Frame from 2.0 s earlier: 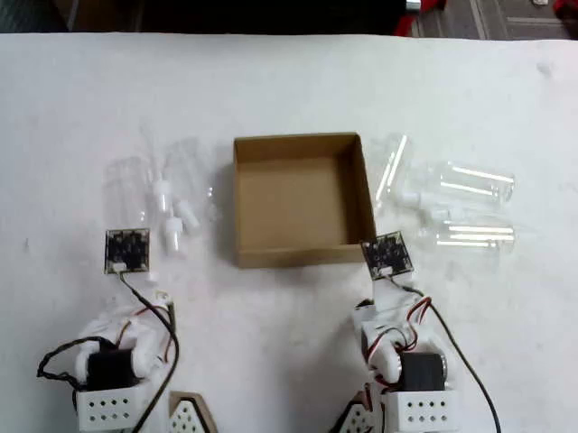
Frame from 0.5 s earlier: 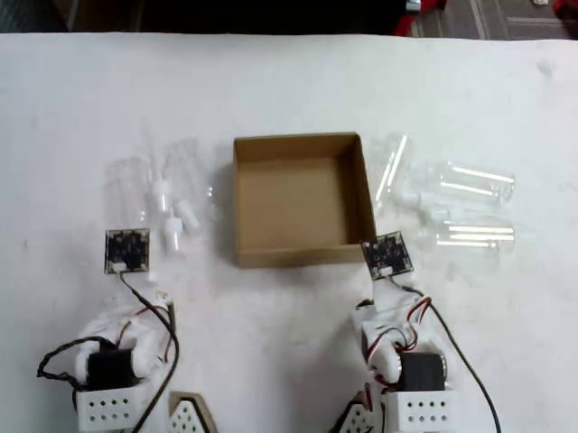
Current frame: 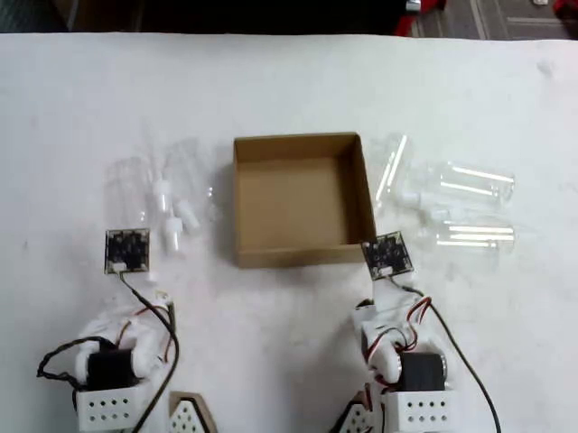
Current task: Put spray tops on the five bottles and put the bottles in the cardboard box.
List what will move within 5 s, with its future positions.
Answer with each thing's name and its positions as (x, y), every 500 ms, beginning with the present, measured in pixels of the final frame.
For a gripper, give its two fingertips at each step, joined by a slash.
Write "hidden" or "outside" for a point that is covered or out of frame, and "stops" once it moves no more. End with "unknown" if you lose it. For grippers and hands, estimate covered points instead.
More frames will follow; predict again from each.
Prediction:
left gripper: (138, 278)/(148, 278) (138, 278)/(148, 278) (138, 278)/(148, 278) (140, 271)/(150, 271) (152, 234)/(160, 236) (163, 198)/(170, 201) (175, 170)/(182, 174) (193, 177)/(201, 181) (201, 180)/(209, 183) stops
right gripper: (377, 290)/(385, 289) (376, 289)/(385, 287) (376, 268)/(383, 266) (377, 212)/(385, 211) (391, 217)/(398, 216) (404, 221)/(410, 221) (416, 225)/(422, 226) (421, 226)/(427, 227) (428, 220)/(438, 221) (438, 210)/(452, 210) (441, 200)/(458, 195)

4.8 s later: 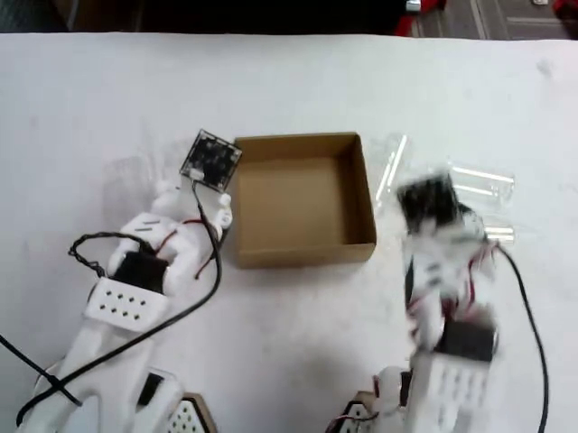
clear plastic bottle: (472, 183) (472, 183) (472, 183) (474, 183) (475, 191) (475, 192) (478, 180) (476, 170) (454, 170) (376, 191) (316, 220)
left gripper: (201, 180)/(209, 183) (200, 180)/(217, 186) (200, 181)/(225, 189) (200, 181)/(227, 189) (200, 181)/(227, 189) (200, 181)/(227, 189) (200, 181)/(227, 189) (202, 182)/(234, 190) (212, 186)/(248, 198) (236, 204)/(270, 221) (244, 209)/(288, 236)
right gripper: (443, 204)/(461, 203) (438, 194)/(455, 183) (433, 185)/(449, 162) (436, 187)/(453, 163) (435, 187)/(448, 168) (440, 179)/(452, 163) (457, 152)/(471, 140) (467, 131)/(484, 125) (450, 126)/(469, 125) (362, 146)/(381, 141) (289, 171)/(308, 162)

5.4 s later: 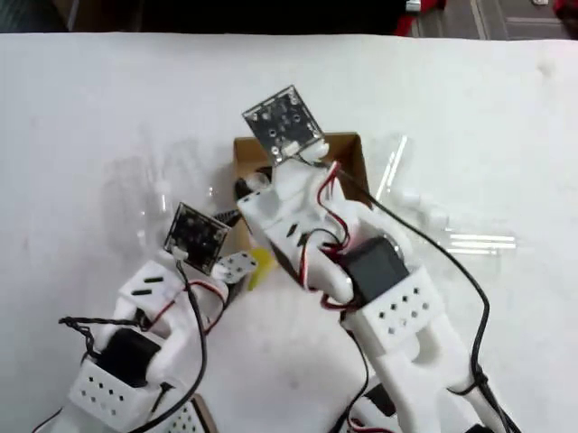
clear plastic bottle: (280, 228) (286, 202) (291, 189) (297, 190) (304, 214) (302, 202) (300, 191) (300, 198) (299, 203) (289, 180) (270, 200)
left gripper: (245, 210)/(287, 239) (244, 207)/(289, 233) (243, 205)/(288, 229) (235, 202)/(280, 224) (167, 182)/(211, 181) (167, 182)/(211, 181) (168, 182)/(212, 182) (170, 182)/(214, 182) (185, 187)/(229, 192) (241, 203)/(280, 225) (241, 204)/(281, 225)
right gripper: (240, 180)/(263, 169) (268, 148)/(286, 142) (299, 143)/(313, 144) (329, 168)/(341, 179) (340, 202)/(345, 218) (337, 192)/(343, 207) (334, 181)/(341, 197) (331, 179)/(340, 193) (319, 166)/(331, 177) (290, 135)/(307, 138) (262, 154)/(281, 153)

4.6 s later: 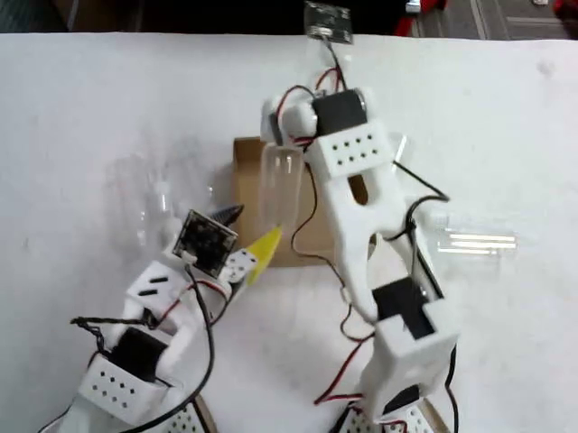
clear plastic bottle: (281, 184) (266, 206) (272, 199) (293, 150) (305, 150) (317, 153) (328, 157) (333, 156) (337, 155) stops
right gripper: (275, 139)/(293, 140) (258, 159)/(277, 158) (267, 153)/(286, 155) (296, 116)/(314, 120) (306, 111)/(324, 113) (314, 108)/(333, 109) (323, 105)/(342, 104) (326, 105)/(345, 105) (329, 106)/(348, 105) (330, 105)/(350, 104) (333, 102)/(355, 102)

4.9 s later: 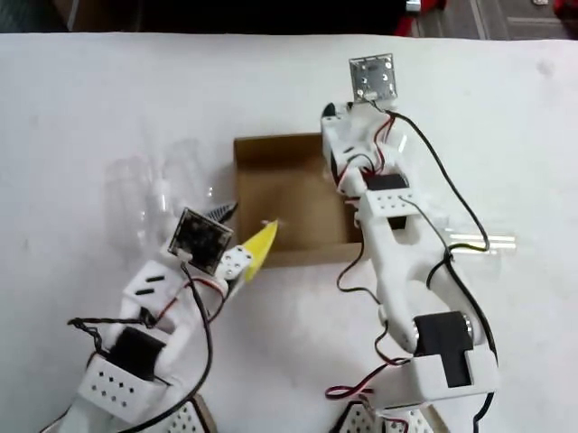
clear plastic bottle: (387, 171) (387, 171) (387, 171) (387, 171) (387, 171) (390, 170) (413, 169) (436, 167) (471, 169) (536, 183) hidden
right gripper: (330, 103)/(351, 103) (356, 96)/(380, 97) (383, 89)/(409, 91) (421, 85)/(450, 88) (412, 127)/(439, 131) (398, 143)/(424, 147) (411, 141)/(436, 145) (423, 139)/(449, 143) (452, 139)/(476, 143) (533, 163)/(553, 160) (559, 226)/(572, 210)

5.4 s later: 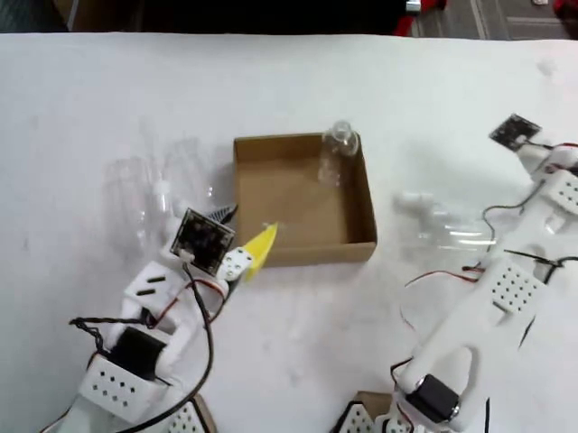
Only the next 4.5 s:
clear plastic bottle: (555, 221) (529, 207) (520, 200) (491, 188) (499, 189) stops
right gripper: (533, 227)/(551, 210) (507, 209)/(526, 192) (496, 206)/(515, 189) (463, 197)/(483, 180) (465, 187)/(485, 170) (466, 184)/(485, 167) (446, 227)/(457, 205) (430, 251)/(436, 227) (430, 250)/(435, 230) (430, 240)/(435, 223)

